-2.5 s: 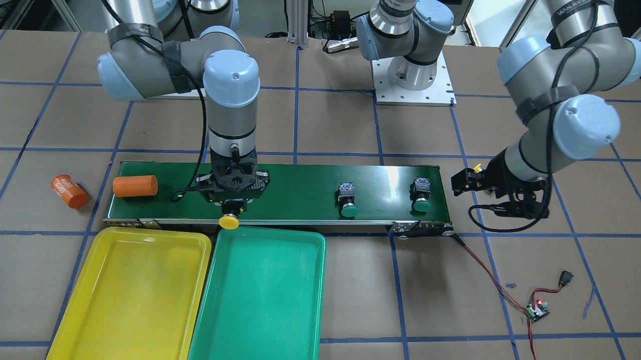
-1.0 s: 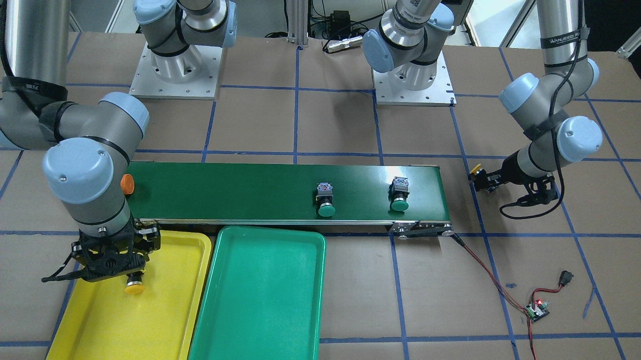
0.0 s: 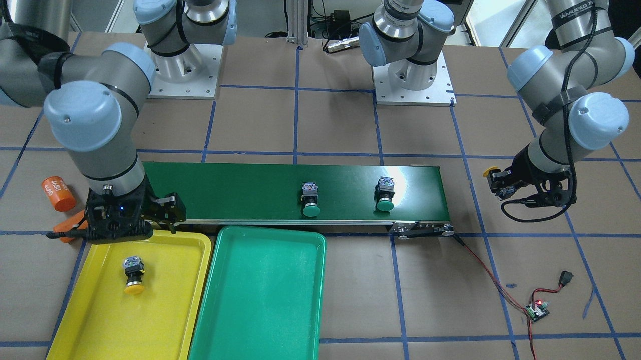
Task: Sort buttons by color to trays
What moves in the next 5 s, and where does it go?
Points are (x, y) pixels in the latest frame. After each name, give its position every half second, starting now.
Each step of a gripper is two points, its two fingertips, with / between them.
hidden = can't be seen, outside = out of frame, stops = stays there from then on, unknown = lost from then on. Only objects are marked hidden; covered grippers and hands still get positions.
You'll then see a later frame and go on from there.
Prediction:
green push button: (311, 199) (303, 199) (296, 199) (289, 199) (282, 200) (276, 200) (271, 200) hidden hidden hidden (252, 281)
green push button: (385, 194) (378, 194) (371, 194) (365, 194) (358, 194) (351, 194) (344, 194) (337, 194) (331, 194) (325, 194) (319, 194)
yellow push button: (498, 181) (475, 188) (451, 196) (428, 203) (424, 202) (419, 202) (413, 202) (407, 202) (401, 202) (395, 202) (389, 202)
robot's left gripper: (509, 188)/(492, 189) (481, 197)/(462, 195) (456, 205)/(438, 201) (445, 207)/(423, 201) (466, 205)/(427, 196) (498, 179)/(452, 175) (467, 134)/(419, 132) (454, 123)/(407, 120) (450, 124)/(404, 120) stops
robot's right gripper: (171, 231)/(122, 237) (209, 173)/(160, 172) (260, 160)/(219, 158) (285, 182)/(250, 181) (290, 200)/(257, 200) (285, 203)/(256, 203) (277, 205)/(263, 205) (264, 214)/(250, 215) (243, 239)/(228, 240) (247, 265)/(228, 267) (266, 236)/(223, 237)

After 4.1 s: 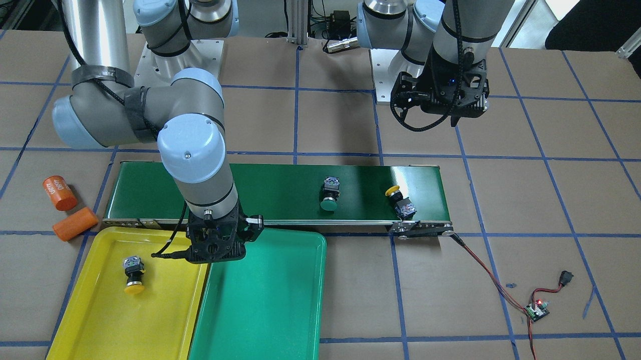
green push button: (330, 194) (324, 194) (318, 194) (313, 194) (306, 194) (300, 194) (293, 194) (285, 194) (277, 194) (260, 199) (233, 209)
yellow push button: (400, 202) (394, 202) (388, 202) (383, 202) (376, 201) (370, 201) (364, 201) (359, 201) (353, 201) (347, 201) (341, 201)
robot's right gripper: (242, 246)/(226, 248) (252, 264)/(226, 267) (270, 225)/(227, 225) (288, 180)/(248, 178) (294, 166)/(258, 163) (304, 177)/(270, 174) (305, 181)/(272, 178) (296, 190)/(265, 188) (288, 193)/(268, 191) (281, 194)/(265, 193) (254, 204)/(238, 204)

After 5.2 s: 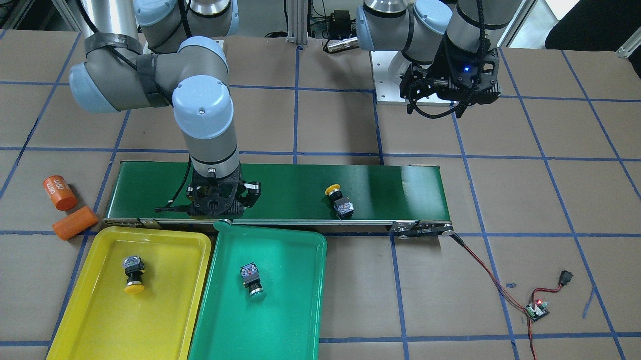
green push button: (222, 213) (227, 233) (233, 253) (236, 268) stops
yellow push button: (339, 201) (333, 201) (328, 201) (322, 201) (316, 201) (310, 201) hidden hidden hidden hidden hidden
robot's right gripper: (240, 212)/(222, 213) (224, 240)/(206, 241) (228, 254)/(209, 256) (240, 260)/(204, 264) (253, 227)/(211, 229) (292, 193)/(251, 192) (309, 191)/(270, 190) (310, 199)/(274, 204) (305, 207)/(274, 213) (292, 208)/(268, 212) (283, 196)/(266, 199)

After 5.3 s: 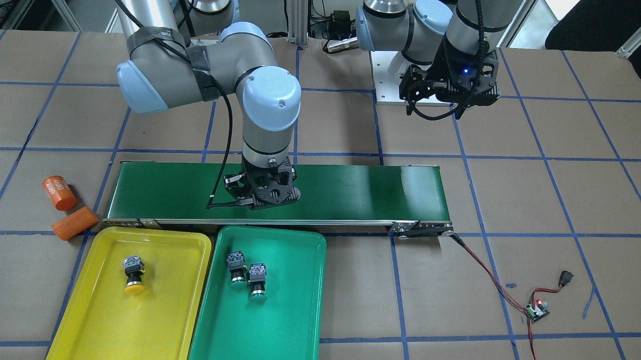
robot's right gripper: (266, 197)/(248, 200) (203, 216)/(184, 221) (158, 242)/(138, 249) (156, 260)/(137, 267) (174, 264)/(149, 272) (177, 254)/(133, 267) (164, 213)/(116, 226) (155, 141)/(103, 148) (153, 93)/(98, 97) (152, 80)/(96, 83) (165, 71)/(110, 76)

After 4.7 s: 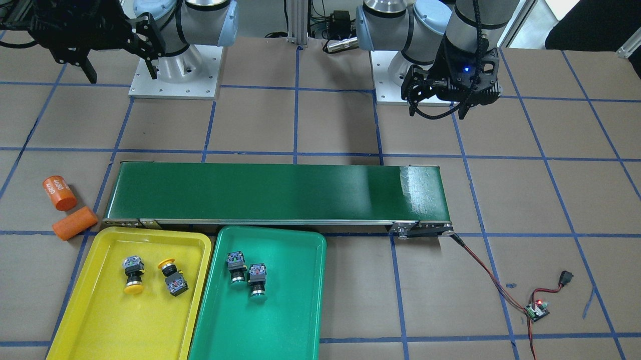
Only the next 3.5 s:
robot's right gripper: (155, 77)/(99, 81) (167, 70)/(113, 75) (170, 76)/(117, 80) (181, 91)/(129, 98) (182, 105)/(130, 112) (175, 105)/(121, 111) stops

